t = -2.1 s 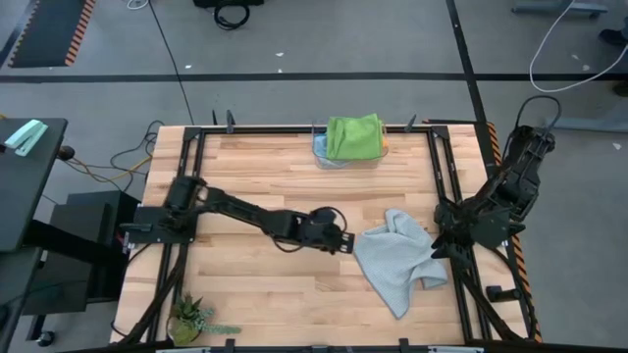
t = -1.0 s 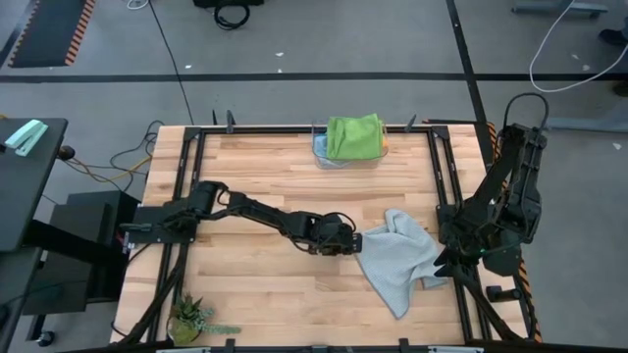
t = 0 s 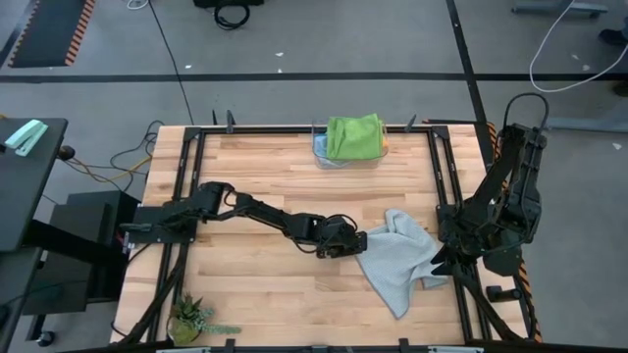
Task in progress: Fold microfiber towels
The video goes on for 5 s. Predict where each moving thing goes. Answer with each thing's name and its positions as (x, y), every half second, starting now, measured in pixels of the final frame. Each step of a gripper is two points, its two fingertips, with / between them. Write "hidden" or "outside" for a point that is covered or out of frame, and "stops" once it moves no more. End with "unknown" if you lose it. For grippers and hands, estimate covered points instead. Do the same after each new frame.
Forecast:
light blue-grey microfiber towel: (397, 258) (400, 256) (403, 255) (403, 251) (381, 238) (360, 225) (355, 222) stops
robot's left gripper: (352, 249)/(361, 247) (356, 241)/(360, 241) (374, 234)/(374, 234) (387, 227)/(387, 227) (368, 209)/(369, 209) (348, 197)/(348, 197) (350, 192)/(351, 192) (353, 186)/(353, 186) (357, 189)/(357, 189) stops
robot's right gripper: (432, 274)/(432, 263) (429, 270)/(429, 260) (424, 265)/(424, 256) (419, 263)/(420, 254) (414, 258)/(415, 251) (391, 236)/(394, 229) (364, 224)/(369, 218) (355, 239)/(359, 233) (343, 241)/(346, 234) (337, 236)/(338, 228) (330, 237)/(333, 230)

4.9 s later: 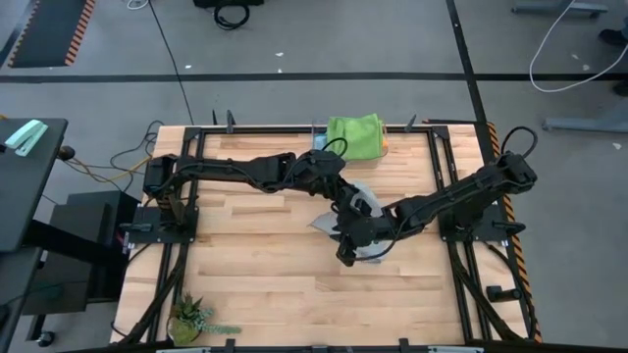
robot's right gripper: (330, 235)/(333, 228) (338, 231)/(339, 229) (333, 226)/(333, 225) (337, 232)/(337, 231) (342, 245)/(342, 245) (343, 245)/(343, 244) (342, 243)/(343, 243) (342, 243)/(343, 243) (342, 243)/(343, 243) (343, 245)/(343, 245) (346, 248)/(346, 247)

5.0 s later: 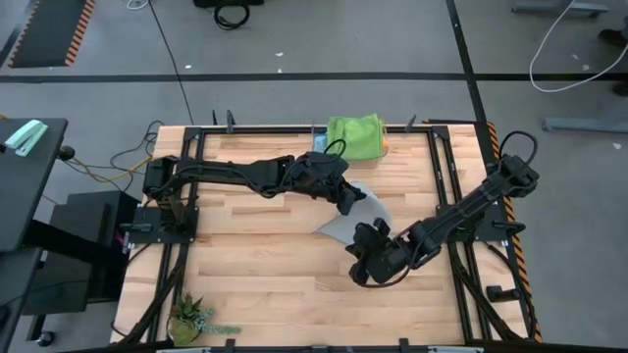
light blue-grey microfiber towel: (359, 220) (360, 221) (360, 218) (359, 213) (360, 210) (366, 208) (365, 203) (367, 204) (365, 213) stops
robot's left gripper: (364, 194)/(366, 196) (364, 194)/(366, 196) (368, 190)/(368, 190) (375, 185)/(375, 185) (374, 185)/(375, 185) (375, 184)/(375, 184) (375, 184)/(375, 184) (375, 189)/(375, 189) (377, 186)/(377, 186) stops
robot's right gripper: (346, 248)/(346, 247) (356, 251)/(357, 251) (362, 239)/(363, 239) (353, 231)/(354, 229) (339, 225)/(342, 222) (359, 222)/(360, 221) (389, 204)/(390, 204) (392, 190)/(393, 190) (383, 219)/(383, 218) (371, 227)/(371, 227) (376, 214)/(376, 214)

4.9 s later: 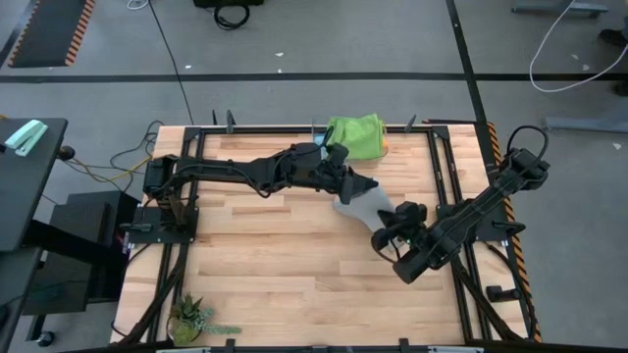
light blue-grey microfiber towel: (366, 208) (362, 216) (361, 211) (359, 207) (365, 207) (368, 201) (368, 197) (367, 197) (366, 196) (364, 194) (368, 203)
robot's left gripper: (377, 184)/(377, 184) (377, 202)/(377, 202) (378, 193)/(378, 193) (379, 189)/(379, 189) (381, 189)/(381, 189) (381, 189)/(381, 190) (380, 180)/(380, 180) (381, 169)/(381, 169) (381, 167)/(381, 167) (381, 168)/(381, 169) (380, 177)/(380, 177)
robot's right gripper: (380, 211)/(380, 211) (387, 212)/(387, 212) (364, 226)/(365, 225) (346, 220)/(350, 217) (363, 214)/(366, 213) (381, 187)/(385, 186) (392, 213)/(395, 210) (394, 236)/(397, 234) (376, 231)/(380, 229) (370, 215)/(371, 215) (390, 195)/(390, 195)

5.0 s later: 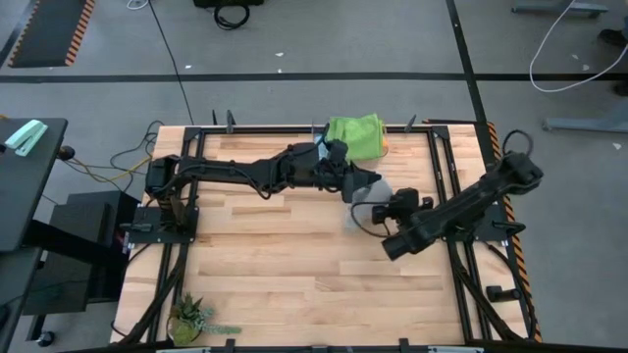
robot's left gripper: (380, 177)/(380, 177) (379, 166)/(379, 166) (378, 163)/(379, 163) (378, 188)/(379, 189) (381, 185)/(382, 186) (382, 184)/(382, 184) (382, 180)/(382, 181) (382, 184)/(382, 184) (383, 184)/(383, 184) (383, 179)/(383, 179) (385, 186)/(385, 186)
robot's right gripper: (390, 195)/(390, 195) (386, 198)/(388, 197) (372, 189)/(379, 186) (388, 209)/(395, 205) (378, 198)/(386, 195) (370, 194)/(377, 191) (371, 186)/(376, 185) (371, 188)/(374, 187) (376, 194)/(376, 194) (397, 207)/(397, 207) (399, 220)/(400, 220)

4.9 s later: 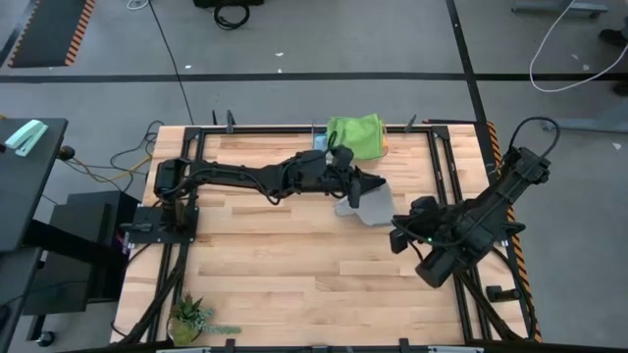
light blue-grey microfiber towel: (369, 204) (371, 228) (374, 226) (374, 225) (374, 218) (374, 217) (373, 218) (373, 219) stops
robot's left gripper: (385, 181)/(385, 181) (386, 208)/(386, 209) (390, 202)/(390, 203) (390, 199)/(390, 199) (389, 189)/(389, 189) stops
robot's right gripper: (394, 216)/(394, 216) (406, 244)/(407, 244) (404, 272)/(408, 269) (393, 257)/(397, 254) (384, 260)/(388, 256) (385, 252)/(390, 248) (385, 250)/(389, 247) (393, 248)/(397, 245) (389, 242)/(394, 239) (382, 244)/(386, 241) (378, 227)/(379, 227)

